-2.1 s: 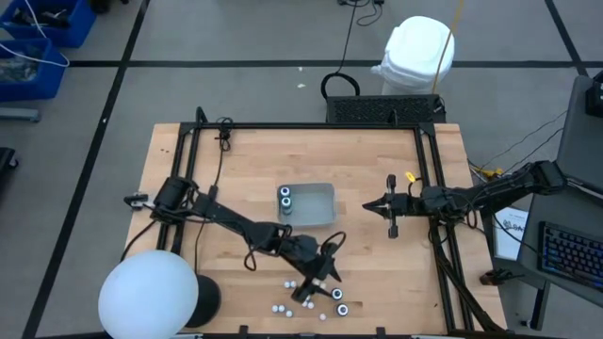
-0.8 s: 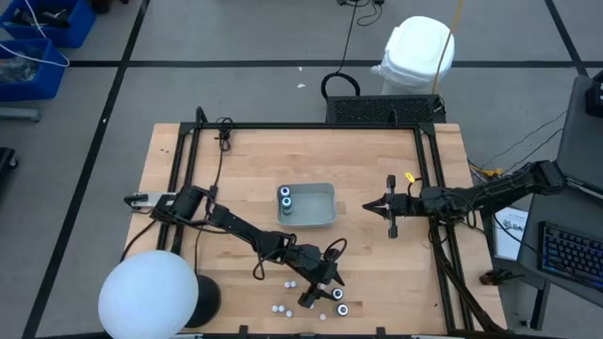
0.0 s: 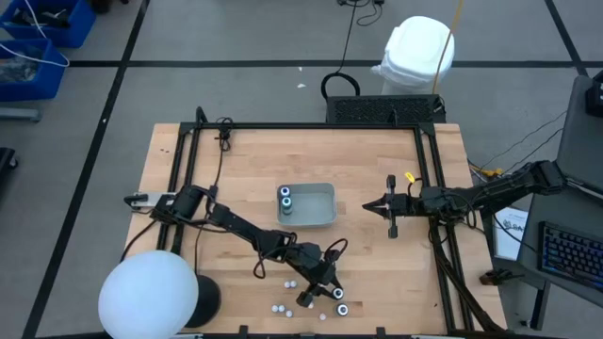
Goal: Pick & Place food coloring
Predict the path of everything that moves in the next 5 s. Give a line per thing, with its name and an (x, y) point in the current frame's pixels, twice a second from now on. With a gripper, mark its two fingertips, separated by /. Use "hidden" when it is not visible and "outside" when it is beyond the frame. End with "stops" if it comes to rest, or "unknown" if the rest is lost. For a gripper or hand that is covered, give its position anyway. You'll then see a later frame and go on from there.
dark food coloring bottle with white cap: (337, 293) (330, 250) (324, 227) (318, 209) (311, 191) (303, 192) (297, 197) (303, 199) (301, 203) stops
robot's left gripper: (342, 291)/(338, 299) (338, 246)/(335, 254) (330, 203)/(329, 211) (319, 191)/(320, 199) (314, 182)/(316, 189) (302, 188)/(307, 194) (298, 191)/(303, 196) (305, 193)/(311, 198) (301, 197)/(307, 201) stops

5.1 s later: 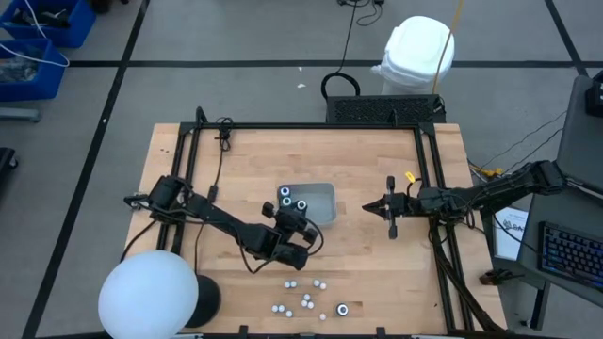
dark food coloring bottle with white cap: (301, 207) (298, 206) (301, 209) (305, 212) (311, 212) (314, 212) (314, 212) (314, 212) (314, 212) (314, 212) hidden
robot's left gripper: (300, 200)/(307, 204) (297, 199)/(304, 203) (296, 198)/(305, 204) (301, 200)/(312, 208) (305, 200)/(316, 209) (291, 201)/(296, 206) (271, 193)/(272, 193) (269, 164)/(269, 165) (286, 167)/(286, 167) (276, 176)/(276, 176) (275, 182)/(276, 184)
robot's right gripper: (362, 207)/(362, 207) (362, 207)/(362, 207) (362, 207)/(362, 207) (362, 207)/(362, 207) (362, 207)/(362, 207) (362, 207)/(362, 207) (362, 205)/(362, 205) (353, 188)/(353, 188) (339, 188)/(339, 188) (323, 196)/(323, 196) (307, 216)/(305, 211)

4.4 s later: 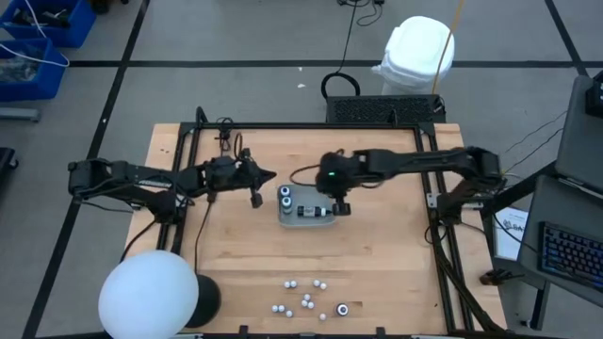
dark food coloring bottle with white cap: (314, 212) hidden hidden (314, 212) (314, 213) (314, 214) (313, 208) (311, 214) (308, 222) (305, 231) (301, 229)
robot's left gripper: (277, 174)/(277, 175) (275, 181)/(276, 183) (276, 187)/(277, 189) (276, 187)/(276, 189) (276, 186)/(277, 189) (276, 186)/(277, 189) (276, 186)/(277, 189) (278, 186)/(279, 188) (278, 215)/(278, 218) (280, 225)/(278, 237) (295, 218)/(292, 241)
robot's right gripper: (324, 193)/(324, 193) (307, 215)/(306, 211) (309, 217)/(307, 206) (312, 214)/(310, 204) (313, 217)/(310, 207) (313, 214)/(312, 208) (312, 209)/(310, 203) (310, 202)/(309, 196) (314, 202)/(312, 197) (307, 228)/(303, 228) (306, 223)/(302, 225)

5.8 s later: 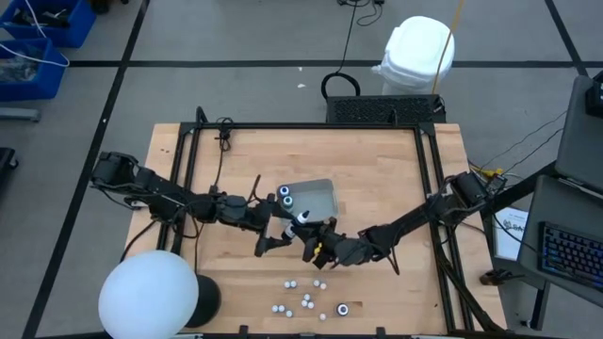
dark food coloring bottle with white cap: (295, 226) (293, 225) (293, 224) (292, 222) (291, 223) (291, 225) (289, 227) (289, 227) (289, 227) (295, 219) (301, 210)
robot's left gripper: (296, 219)/(292, 244) (296, 221)/(293, 241) (295, 225)/(294, 234) stops
robot's right gripper: (296, 224)/(292, 227) (292, 222)/(289, 225) (293, 222)/(289, 225) (293, 226)/(289, 228) (302, 227)/(306, 223) (311, 246)/(310, 232) (309, 240)/(307, 223) (299, 234)/(298, 215) (289, 236)/(288, 217) (289, 234)/(288, 224) (295, 226)/(295, 218)

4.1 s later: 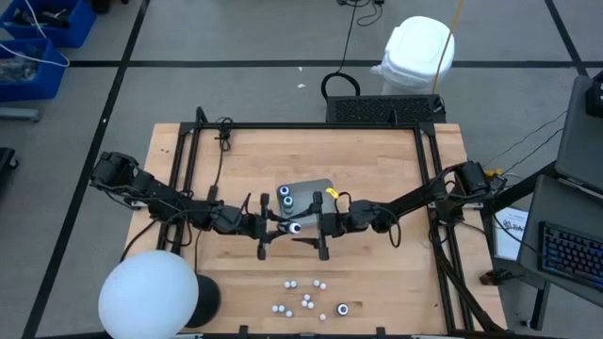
dark food coloring bottle with white cap: (289, 227) (296, 218) (303, 208) (309, 198) (308, 192) (305, 197) (302, 193) stops
robot's left gripper: (294, 223)/(294, 231) (294, 222)/(294, 230) (290, 206)/(292, 228) (280, 189)/(288, 210) (281, 200)/(284, 211) (280, 224)/(280, 224) stops
robot's right gripper: (289, 236)/(288, 218) (289, 233)/(288, 225) (298, 224)/(297, 216) (304, 198)/(306, 191) (302, 193)/(304, 186) (298, 199)/(299, 192) (297, 190)/(299, 183) stops

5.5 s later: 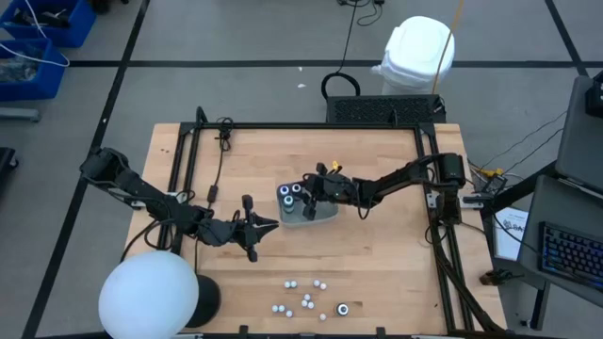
robot's left gripper: (280, 222)/(280, 225) (280, 222)/(280, 225) (280, 222)/(280, 225) (279, 223)/(280, 226) (281, 234)/(281, 234) (286, 238)/(286, 238) (285, 243)/(285, 244) stops
robot's right gripper: (291, 190)/(294, 183) (291, 191)/(294, 183) (290, 192)/(294, 181) (292, 192)/(295, 179) (310, 182)/(314, 170) (328, 177)/(330, 172) (332, 175)/(332, 175) (333, 176)/(333, 176) (333, 176)/(333, 176) (333, 177)/(333, 177) (339, 165)/(339, 165)

